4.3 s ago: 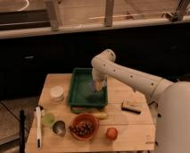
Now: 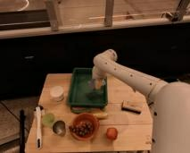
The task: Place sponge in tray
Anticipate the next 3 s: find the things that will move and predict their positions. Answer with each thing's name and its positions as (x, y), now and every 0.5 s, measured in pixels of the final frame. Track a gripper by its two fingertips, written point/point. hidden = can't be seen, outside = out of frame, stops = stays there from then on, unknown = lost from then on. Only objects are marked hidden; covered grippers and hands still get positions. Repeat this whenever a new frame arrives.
blue-gray sponge: (97, 84) (96, 84) (95, 86) (94, 91) (94, 93) stops
robot gripper: (98, 88)/(96, 84) (97, 89)/(95, 84) (98, 89)/(95, 83) (98, 90)/(94, 81) stops

